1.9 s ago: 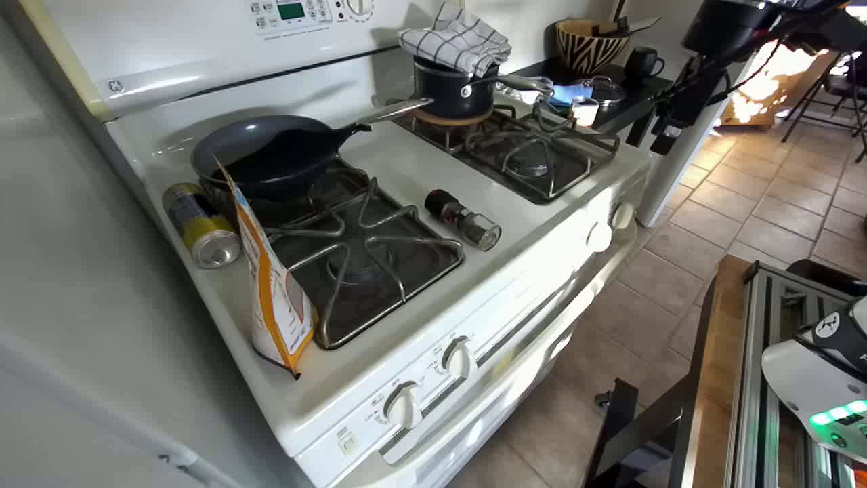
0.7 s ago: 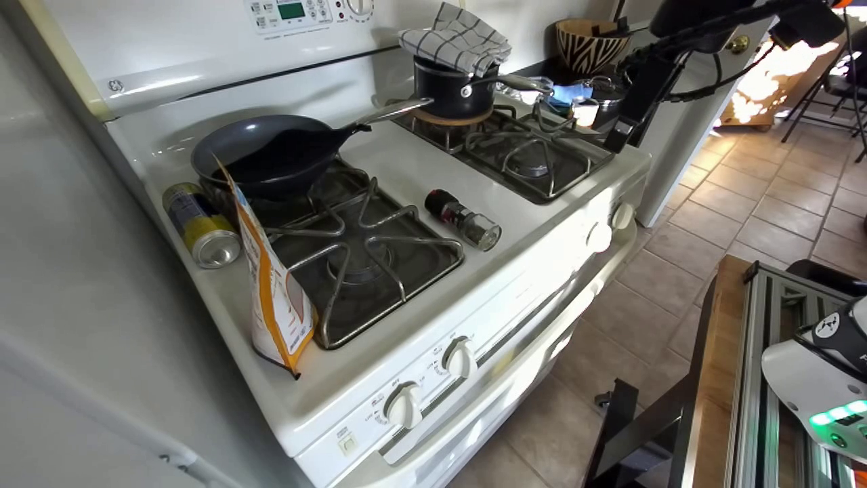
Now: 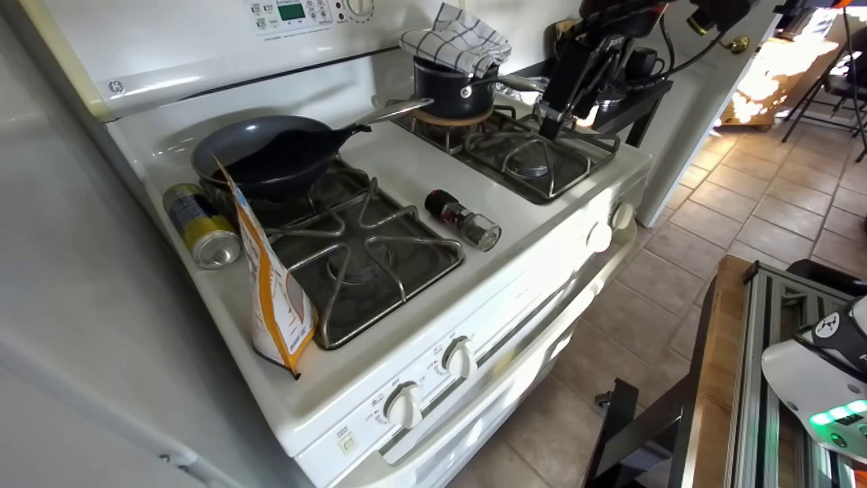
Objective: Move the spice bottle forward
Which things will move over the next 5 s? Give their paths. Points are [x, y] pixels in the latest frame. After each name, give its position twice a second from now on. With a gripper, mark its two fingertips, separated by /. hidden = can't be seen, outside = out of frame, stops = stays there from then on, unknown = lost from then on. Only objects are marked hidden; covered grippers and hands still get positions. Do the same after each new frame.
glass spice bottle with black cap: [463, 220] [463, 220] [463, 220] [463, 220] [463, 220] [463, 220] [463, 220] [461, 218] [452, 197] [450, 157] [446, 115]
gripper: [577, 117]/[549, 137] [578, 119]/[548, 140] [557, 147]/[519, 179] [501, 163]/[462, 183] [484, 165]/[444, 181] [466, 189]/[431, 203] [457, 199]/[425, 212] [444, 207]/[425, 215] [433, 174]/[415, 183] [429, 131]/[412, 142] [425, 78]/[406, 91]

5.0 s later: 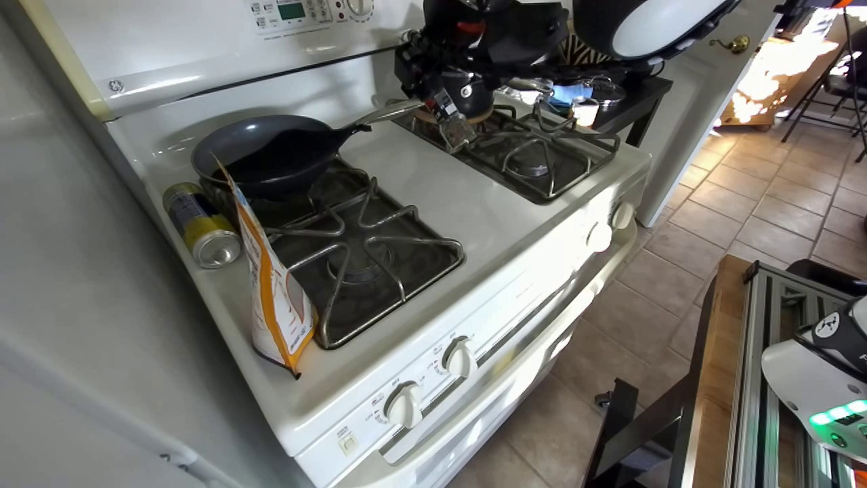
glass spice bottle with black cap: [446, 115] [435, 87] [424, 66] [399, 42] [383, 40] [375, 55] [371, 62] [369, 67] [365, 74] [369, 93] [373, 108]
gripper: [425, 78]/[406, 91] [421, 51]/[400, 62] [406, 20]/[385, 33] outside [365, 3]/[344, 17] [361, 3]/[341, 16] [351, 8]/[331, 22] [351, 18]/[332, 32] [346, 28]/[328, 43] [355, 63]/[338, 78] [356, 74]/[341, 88]

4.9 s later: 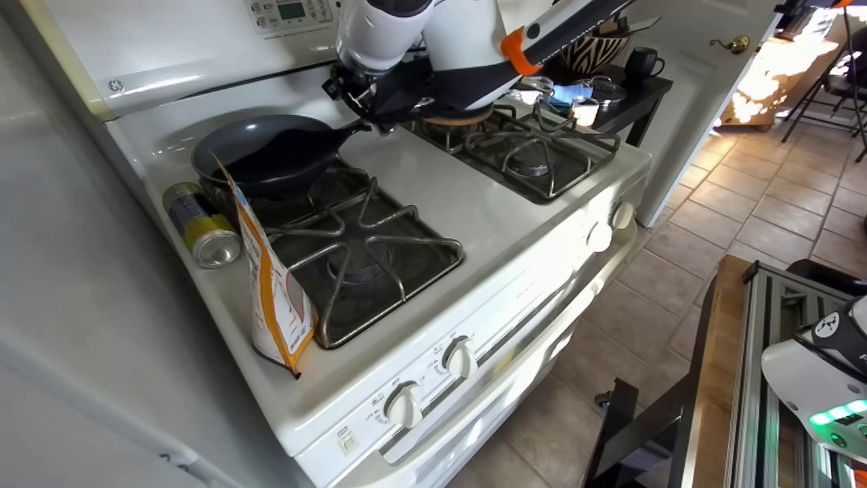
glass spice bottle with black cap: [373, 108] [378, 106] [377, 107] [368, 106] [373, 109] [378, 103] [375, 102] [365, 107] [364, 115] [364, 124] [364, 130]
gripper: [356, 75]/[340, 89] [358, 71]/[343, 85] [357, 74]/[343, 89] [353, 68]/[336, 80] [364, 65]/[345, 77] [375, 61]/[355, 71] [376, 54]/[356, 65] [357, 60]/[337, 70] [340, 72]/[321, 84] [342, 88]/[324, 100] [352, 90]/[320, 109]

